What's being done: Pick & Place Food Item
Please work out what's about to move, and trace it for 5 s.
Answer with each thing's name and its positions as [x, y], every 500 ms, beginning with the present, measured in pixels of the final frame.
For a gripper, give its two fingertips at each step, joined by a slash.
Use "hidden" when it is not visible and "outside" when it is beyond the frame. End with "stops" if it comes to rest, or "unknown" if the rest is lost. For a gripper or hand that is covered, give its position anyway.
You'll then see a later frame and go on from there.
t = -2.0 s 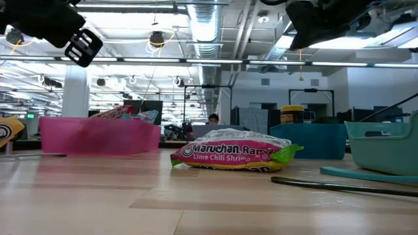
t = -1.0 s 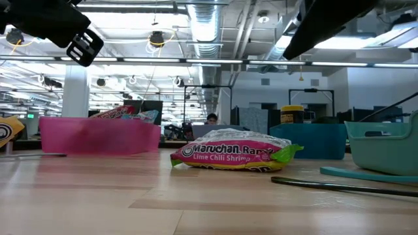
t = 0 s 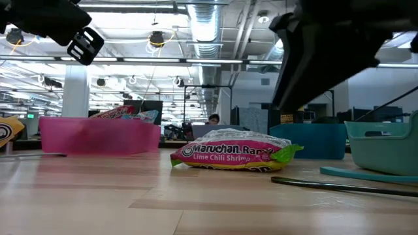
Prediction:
pink and green ramen packet: [235, 151] [235, 151] [235, 151] [234, 150] [233, 149] [233, 149] [233, 140] [234, 117] [225, 96] [212, 86] [204, 102]
robot's left gripper: [88, 18]/[88, 18] [88, 17]/[88, 17] [88, 17]/[88, 17] [88, 17]/[88, 17] [88, 17]/[88, 17] [88, 17]/[88, 17] [91, 19]/[91, 19] [103, 26]/[103, 26] [119, 23]/[119, 23] [127, 31]/[127, 31] [127, 31]/[127, 31]
robot's right gripper: [282, 113]/[275, 108] [288, 129]/[280, 123] [293, 150]/[277, 135] [289, 163]/[278, 151] [279, 157]/[276, 153] [277, 154]/[277, 153] [270, 123]/[270, 123] [261, 79]/[261, 79] [241, 49]/[241, 49] [228, 54]/[228, 54] [221, 65]/[221, 65]

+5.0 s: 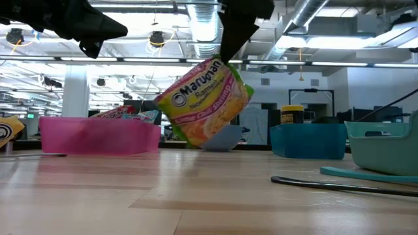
pink and green ramen packet: [204, 102] [170, 98] [139, 92] [118, 109] [125, 112] [119, 116] [113, 120] [161, 111] [191, 84] [197, 79] [198, 80]
robot's left gripper: [127, 31]/[127, 31] [127, 31]/[127, 31] [125, 36]/[125, 36] [125, 36]/[125, 36] [125, 36]/[125, 36] [125, 36]/[125, 36] [125, 36]/[125, 36] [125, 35]/[125, 35] [130, 43]/[130, 43] [145, 69]/[144, 67] [147, 68]/[144, 62]
robot's right gripper: [221, 65]/[221, 65] [188, 65]/[188, 65] [166, 58]/[166, 58] [157, 70]/[157, 70] [161, 75]/[161, 75] [153, 57]/[153, 57] [148, 85]/[148, 85] [188, 86]/[188, 86] [216, 53]/[216, 53] stops

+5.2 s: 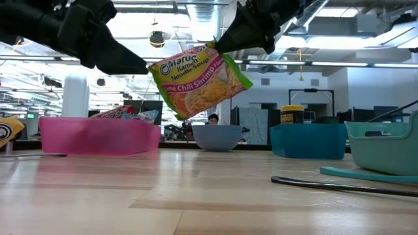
pink and green ramen packet: [199, 80] [199, 81] [200, 81] [199, 81] [199, 81] [199, 81] [199, 81] [199, 82] [192, 89] [193, 84] [192, 64]
robot's left gripper: [149, 71]/[146, 64] [162, 77]/[161, 71] [163, 72]/[160, 67] [162, 71]/[161, 69] [162, 70]/[161, 70] [162, 70]/[161, 70] [162, 70]/[161, 70] [161, 70]/[161, 70] [162, 70]/[161, 70] [163, 65]/[163, 64] [166, 50]/[166, 49]
robot's right gripper: [216, 50]/[216, 50] [216, 49]/[216, 49] [216, 49]/[216, 49] [216, 49]/[216, 49] [216, 49]/[216, 49] [216, 49]/[216, 49] [216, 49]/[216, 49] [214, 46]/[216, 50] [220, 37]/[222, 43] [231, 43]/[233, 48] [236, 53]/[238, 56]

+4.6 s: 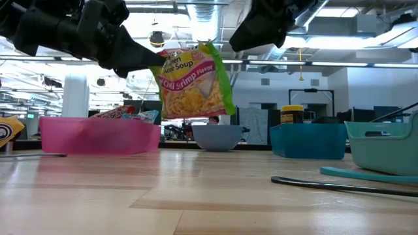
pink and green ramen packet: [193, 82] [191, 59] [169, 56] [145, 80] [136, 97] [133, 106] [131, 115] [133, 116] [132, 119] [131, 122] [131, 122]
robot's left gripper: [164, 62]/[164, 62] [165, 44]/[165, 43] [147, 39]/[148, 39] [131, 60]/[132, 60] [125, 74]/[126, 75] [124, 82]/[125, 83] [124, 95]/[125, 95] [127, 95]/[129, 96] [128, 95]/[131, 96] [128, 94]/[136, 96] [132, 80]/[139, 78]
robot's right gripper: [231, 44]/[233, 49] [237, 54]/[240, 57] stops

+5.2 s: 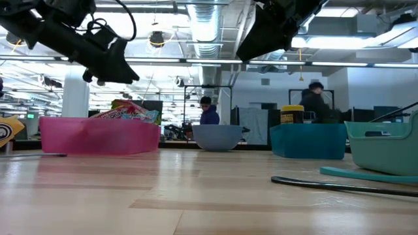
robot's left gripper: [132, 81]/[139, 79] [132, 93]/[134, 93] [133, 103]/[133, 103] [137, 99]/[137, 99] [141, 57]/[141, 57] [113, 24]/[113, 24] [69, 16]/[69, 15] [67, 58]/[64, 55] [43, 100]/[28, 86] [29, 111]/outside [35, 127]/outside

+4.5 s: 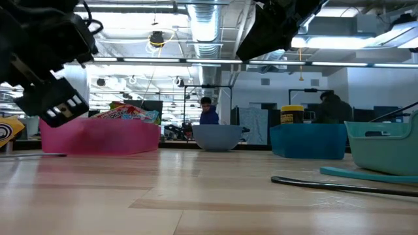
yellow ramen packet: [5, 131] [4, 130] [2, 128] [1, 127] hidden hidden [10, 125] [28, 88] [123, 64] [178, 66] [165, 55]
robot's left gripper: [29, 111]/outside [35, 127]/outside [9, 133]/outside outside outside outside [18, 109]/[18, 109] [72, 54]/[72, 54] outside [176, 25]/[176, 25] [161, 7]/[161, 7]

